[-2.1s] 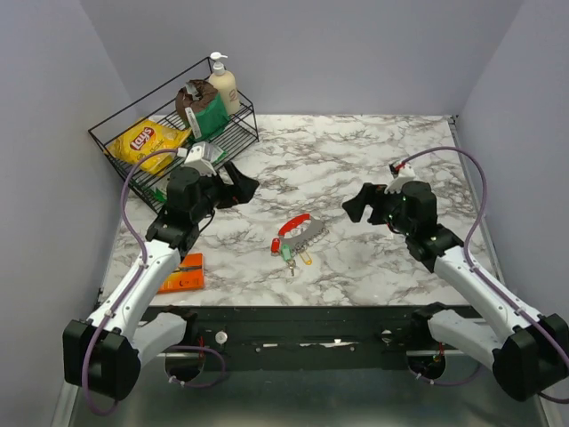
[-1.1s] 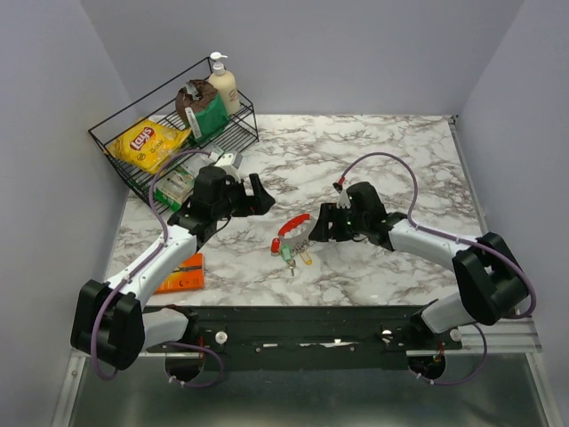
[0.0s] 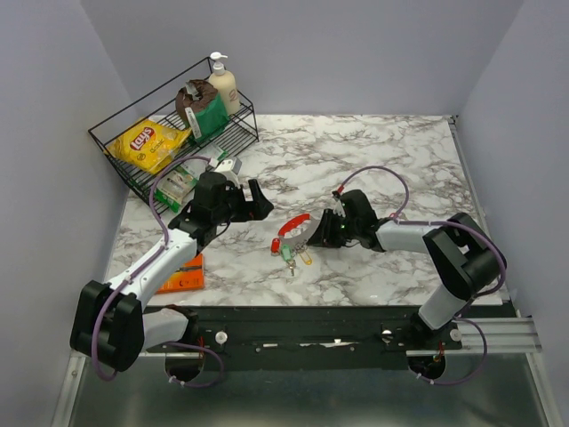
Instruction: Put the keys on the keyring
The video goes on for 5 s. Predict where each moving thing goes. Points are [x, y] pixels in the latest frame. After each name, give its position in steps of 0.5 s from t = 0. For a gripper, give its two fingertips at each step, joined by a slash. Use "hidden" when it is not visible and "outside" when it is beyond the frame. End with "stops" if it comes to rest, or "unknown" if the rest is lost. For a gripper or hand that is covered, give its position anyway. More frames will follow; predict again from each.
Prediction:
red-handled metal key holder with tagged keys: [300, 234] [300, 233] [298, 223] [295, 218] [290, 223] [293, 222] [293, 222] [293, 221] [296, 222] [294, 215] [286, 198]
robot's left gripper: [249, 206]/[272, 205] [249, 206]/[272, 205] [246, 198]/[269, 200] [259, 203]/[279, 211] [270, 202]/[284, 211] [280, 198]/[287, 206] [274, 194]/[284, 201] [285, 201]/[289, 207] [291, 208]/[293, 212] [296, 212]/[296, 212] [284, 193]/[284, 193]
robot's right gripper: [308, 242]/[312, 243] [312, 240]/[312, 240] [310, 212]/[310, 212] [300, 218]/[300, 218] [294, 218]/[294, 218] [294, 212]/[294, 212] [293, 211]/[293, 211] [296, 209]/[296, 209] [296, 209]/[296, 209] [297, 208]/[297, 208] [305, 212]/[307, 196]

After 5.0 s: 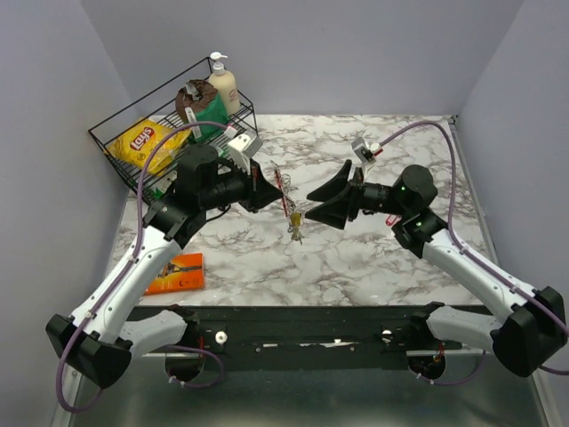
red-handled metal key holder with tagged keys: [286, 198] [273, 238] [284, 262] [305, 257] [306, 256] [302, 264] [301, 270] [301, 272] [301, 272] [303, 279] [308, 280]
robot's left gripper: [283, 193]/[283, 193] [273, 229]/[273, 229] [293, 248]/[293, 248] [306, 253]/[306, 253] [305, 251]/[305, 251] [306, 256]/[306, 256] [313, 261]/[313, 261] [315, 264]/[315, 264] stops
robot's right gripper: [305, 212]/[307, 196] [309, 226]/[315, 209] [306, 240]/[310, 230] [305, 237]/[306, 234] [309, 245]/[309, 242] [312, 243]/[314, 239] [313, 253]/[316, 250] [313, 255]/[315, 252] [315, 263]/[317, 260] stops

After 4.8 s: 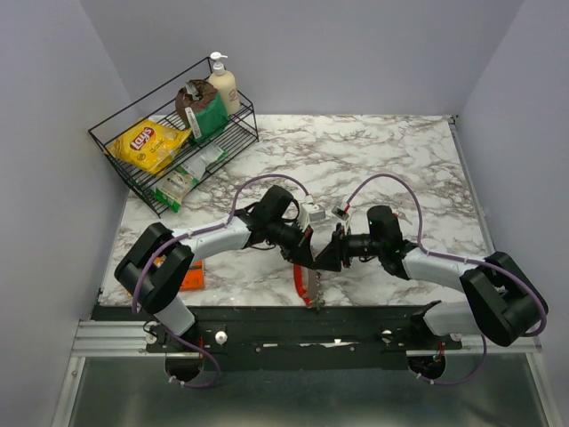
red-handled metal key holder with tagged keys: [308, 281] [308, 279] [310, 278] [312, 276] [313, 264] [312, 244] [313, 237] [317, 238] [319, 238] [311, 243] [309, 251]
robot's left gripper: [315, 267]/[315, 267] [315, 266]/[315, 266] [314, 265]/[314, 265] [315, 264]/[315, 264] [304, 247]/[311, 256] [301, 224]/[305, 234] [307, 220]/[308, 227] [316, 228]/[316, 233] [319, 230]/[319, 230] [315, 228]/[315, 228] [309, 243]/[309, 243]
robot's right gripper: [312, 265]/[315, 259] [314, 267]/[316, 262] [314, 267]/[316, 261] [316, 264]/[316, 264] [317, 261]/[317, 261] [317, 240]/[317, 240] [318, 230]/[318, 230] [319, 230]/[319, 230] [320, 230]/[320, 230] [325, 236]/[327, 212] [320, 232]/[320, 221]

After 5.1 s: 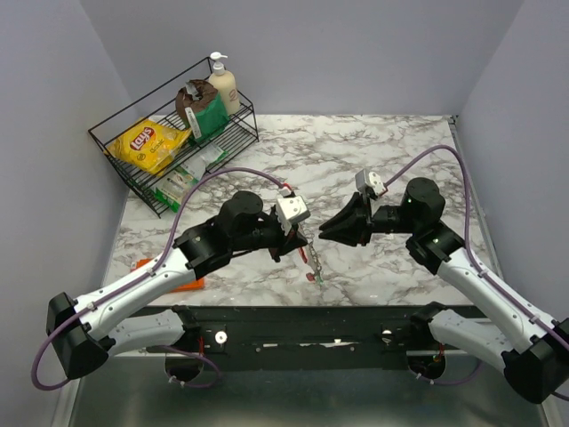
red-handled metal key holder with tagged keys: [309, 254] [312, 268] [308, 280] [315, 277] [318, 277] [320, 275] [319, 273] [318, 272] [318, 271] [318, 262] [321, 265]
robot's left gripper: [308, 243]/[308, 243] [312, 257]/[312, 257] [321, 266]/[321, 266] [326, 266]/[326, 266] [325, 265]/[325, 265] [324, 265]/[324, 265] [320, 263]/[320, 263] [320, 262]/[320, 262] [320, 263]/[320, 263] [306, 242]/[309, 250] [307, 239]/[308, 251]
robot's right gripper: [319, 235]/[319, 229] [323, 260]/[323, 257] [327, 260]/[328, 256] [325, 265]/[327, 262] [324, 267]/[326, 264] [325, 265]/[325, 265] [322, 261]/[325, 251] [321, 265]/[322, 260] [321, 262]/[321, 262] [322, 258]/[322, 258] [325, 262]/[325, 262]

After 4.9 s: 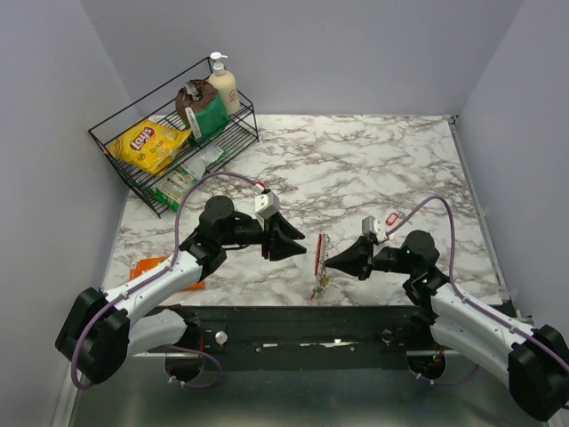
red-handled metal key holder with tagged keys: [321, 263] [322, 268] [323, 269] [323, 269] [326, 264] [327, 262] [330, 278] [322, 282] [312, 281] stops
robot's left gripper: [305, 237]/[307, 249] [314, 253]/[313, 260] [320, 261]/[320, 267] [322, 264]/[322, 271] [326, 264]/[325, 270] [327, 266]/[327, 266] [327, 269]/[327, 269] [323, 271]/[323, 271] [318, 266]/[318, 266] [320, 270]/[320, 270] [322, 272]/[322, 272]
robot's right gripper: [325, 262]/[325, 262] [327, 267]/[327, 267] [328, 267]/[328, 267] [328, 267]/[328, 267] [328, 266]/[328, 266] [327, 266]/[327, 266] [328, 263]/[332, 237] [327, 247]/[336, 224] [321, 246]/[331, 229] [325, 245]/[338, 230] [329, 251]/[342, 241]

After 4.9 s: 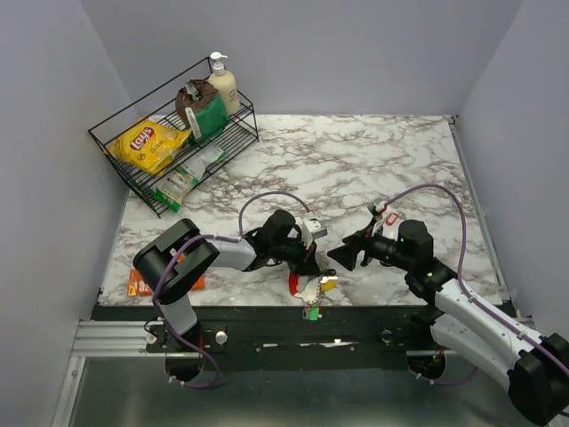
red-handled metal key holder with tagged keys: [308, 283] [317, 277] [327, 269] [326, 268] [318, 268] [321, 267] [324, 269] [339, 258] [327, 246] [317, 252] [308, 258]
robot's left gripper: [321, 272]/[321, 272] [330, 265]/[330, 265] [328, 259]/[328, 259] [326, 259]/[326, 259] [328, 257]/[328, 257] [329, 256]/[329, 256] [331, 254]/[331, 254] [337, 243]/[337, 243] [329, 236]/[329, 236] [324, 238]/[324, 238] [314, 250]/[314, 250]
robot's right gripper: [328, 251]/[342, 240] [330, 250]/[342, 242] [330, 244]/[337, 239] [326, 242]/[332, 237] [324, 244]/[328, 241] [323, 243]/[325, 241] [321, 243]/[322, 241] [319, 230]/[322, 226] [330, 212]/[342, 199] [339, 208]/[357, 199] [332, 226]/[349, 219]

